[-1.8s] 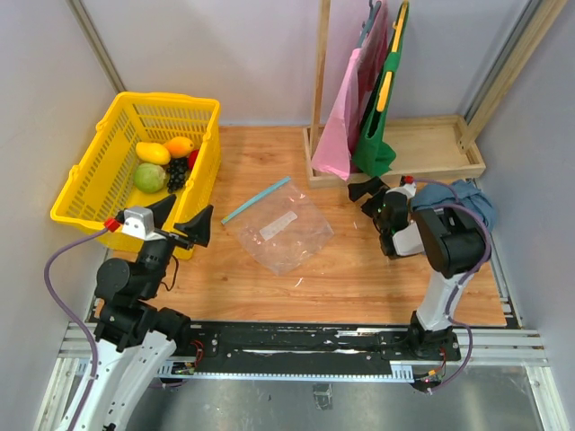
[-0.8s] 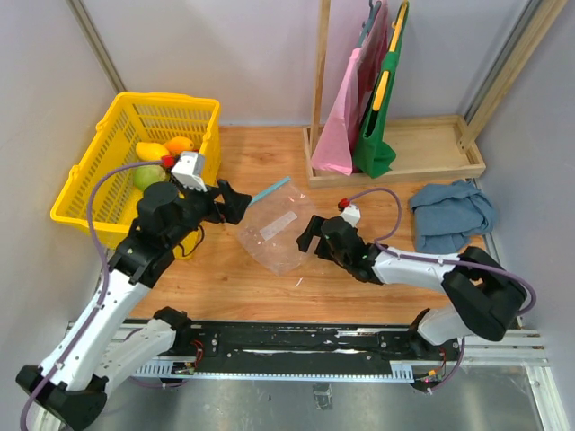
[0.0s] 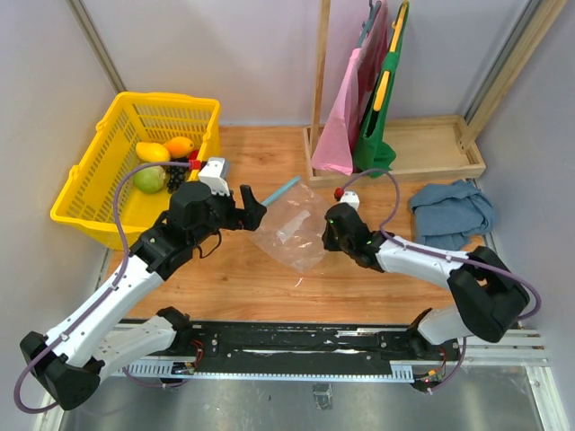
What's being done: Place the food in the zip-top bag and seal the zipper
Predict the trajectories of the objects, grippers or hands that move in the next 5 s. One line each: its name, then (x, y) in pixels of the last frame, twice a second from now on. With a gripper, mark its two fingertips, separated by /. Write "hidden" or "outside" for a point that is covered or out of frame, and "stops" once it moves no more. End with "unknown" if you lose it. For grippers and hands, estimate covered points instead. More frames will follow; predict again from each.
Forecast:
clear zip-top bag: (293, 225) (312, 232) (324, 237) stops
robot's left gripper: (236, 203)/(265, 207) (247, 216)/(273, 218) (265, 220)/(289, 222) (279, 221)/(300, 221) (281, 224)/(296, 222) (287, 228)/(296, 227) (291, 219)/(295, 218) (283, 221)/(295, 220) (288, 227)/(295, 226) (292, 224)/(296, 224) (294, 229)/(295, 228)
robot's right gripper: (323, 237)/(324, 237) (346, 240)/(347, 239) (361, 240)/(379, 234) (341, 239)/(369, 230) (324, 257)/(349, 247) stops

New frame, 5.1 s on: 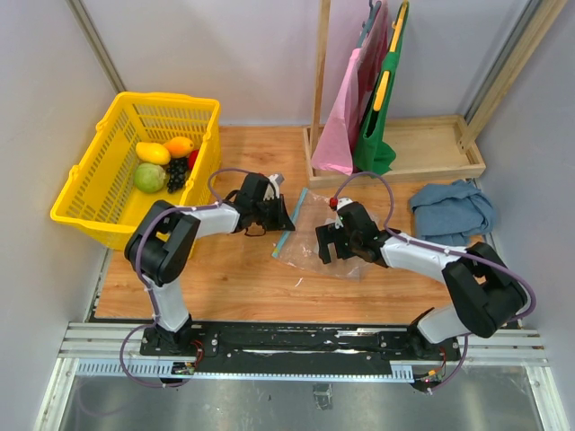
clear zip-top bag: (324, 237) (315, 217) (306, 210) (315, 215) (319, 223) (325, 224) (325, 226) (324, 229) (319, 229) (319, 224) (320, 218)
robot's left gripper: (295, 228)/(295, 228) (287, 208)/(288, 208) (288, 204)/(289, 205) (297, 211)/(297, 211) (304, 211)/(304, 211) (294, 208)/(308, 213) (294, 209)/(311, 214) (301, 211)/(302, 211) (296, 211)/(296, 211) (289, 210)/(290, 210) (281, 229)/(282, 229)
robot's right gripper: (320, 255)/(346, 246) (318, 237)/(345, 229) (312, 197)/(341, 192) (291, 196)/(320, 192) (304, 192)/(314, 191) (314, 199)/(314, 198) (310, 204)/(310, 204) (309, 209)/(310, 209) (308, 227)/(318, 223) (322, 226)/(323, 225) (349, 207)/(349, 207)

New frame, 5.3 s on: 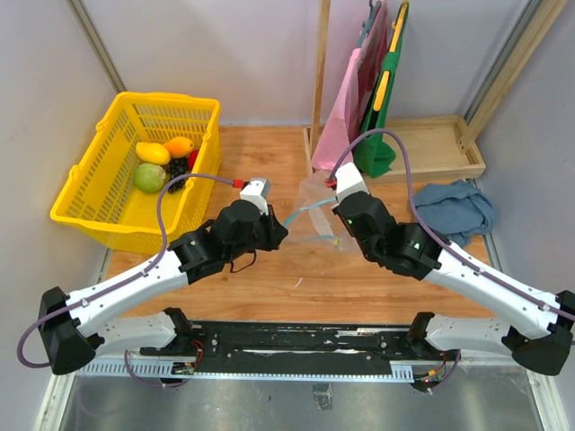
clear zip-top bag: (322, 215) (323, 222) (323, 230) (334, 230) (344, 231) (351, 230) (348, 232) stops
yellow plastic basket: (144, 172) (144, 172) (144, 172) (159, 176) (174, 180) stops
green cabbage: (149, 178) (149, 178) (149, 178) (157, 184) (165, 190) (167, 194) (167, 194) (166, 194) (165, 193) (171, 185) (184, 165)
yellow mango: (153, 153) (153, 153) (153, 153) (154, 159) (154, 165) hidden hidden hidden hidden (158, 191) (160, 195)
dark grape bunch: (177, 174) hidden hidden hidden hidden (189, 181) stops
robot's left gripper: (286, 230)/(286, 230) (281, 211)/(300, 215) (214, 180)/(245, 178) (187, 189)/(219, 185) (233, 191)/(258, 190) (209, 168)/(238, 164) (159, 177)/(190, 167) (158, 191)/(187, 185) (156, 193)/(176, 191) (173, 189)/(174, 189) (171, 164)/(173, 164)
robot's right gripper: (353, 204)/(353, 204) (345, 214)/(345, 214) (350, 221)/(350, 221) (355, 224)/(355, 224) (369, 224)/(369, 224) (378, 222)/(378, 222) (371, 226)/(371, 226) (366, 228)/(367, 227) stops

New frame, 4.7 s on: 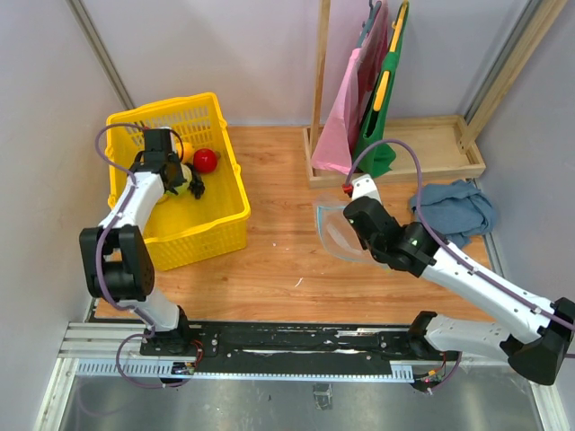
clear zip-top bag: (347, 231) (342, 231) (336, 232) (330, 228) (320, 223) (321, 223) (325, 223) (329, 223) (334, 221) (331, 230) (328, 237)
green cabbage: (176, 179) (191, 154) (247, 172) (286, 201) (307, 217) (307, 217) (313, 217) (310, 218) (317, 221) (329, 233) (338, 242)
robot's left gripper: (173, 182)/(175, 181) (186, 160)/(190, 159) (237, 174)/(241, 176) (276, 208)/(279, 210) (297, 223)/(299, 222) (299, 223)/(303, 222) (301, 222)/(315, 221) (292, 221)/(311, 222) (301, 227)/(323, 232) (297, 228)/(324, 238) (286, 224)/(312, 230)
robot's right gripper: (368, 226)/(368, 226) (362, 226)/(362, 226) (352, 226)/(352, 226) (340, 222)/(341, 222) (334, 221)/(334, 221) (328, 221)/(329, 221) (331, 222)/(331, 222) (332, 220)/(332, 220) (333, 218)/(333, 218) stops

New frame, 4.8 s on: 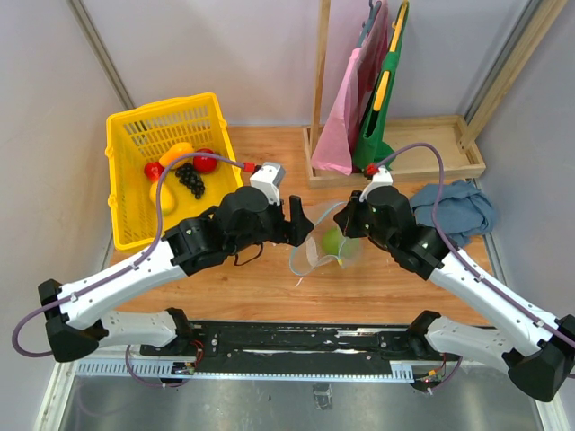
clear zip-top bag: (327, 239) (330, 234) (334, 228) (334, 225) (345, 228) (350, 231) (349, 233) stops
green cabbage: (338, 242) (338, 242) (338, 242) (339, 244) (354, 244) (361, 244) (358, 246) (354, 245) (349, 245) stops
robot's left gripper: (286, 217)/(313, 224) (288, 239)/(307, 243) (304, 238)/(304, 238) (310, 216)/(310, 216) (310, 219)/(313, 219) (286, 202)/(309, 207) (206, 167)/(238, 162) (163, 189)/(192, 180) (155, 201)/(181, 192) (161, 205)/(180, 199) (156, 200)/(178, 192)
robot's right gripper: (335, 216)/(335, 216) (336, 216)/(336, 216) (339, 219)/(341, 219) (358, 226)/(361, 225) (376, 214)/(377, 213) (376, 215)/(376, 215) (375, 215)/(376, 215) (371, 215)/(371, 215) (368, 215)/(368, 215) stops

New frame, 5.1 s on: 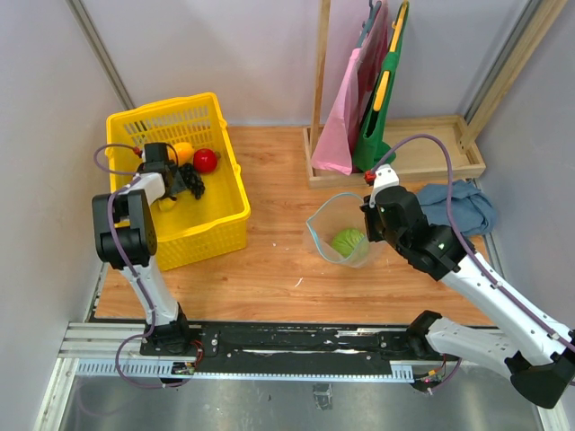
yellow mango: (164, 196) (165, 191) (169, 177) (195, 155) (261, 170) (314, 198) (323, 215) (326, 222) (323, 232) (319, 244) (317, 246)
robot's left gripper: (154, 199)/(175, 190) (160, 194)/(179, 187) (162, 182)/(182, 172) (183, 164)/(204, 158) (254, 169)/(273, 179) (316, 193)/(328, 213) (326, 214)/(337, 232) (326, 220)/(337, 237) (324, 224)/(336, 245) (319, 221)/(334, 244) (298, 193)/(322, 213)

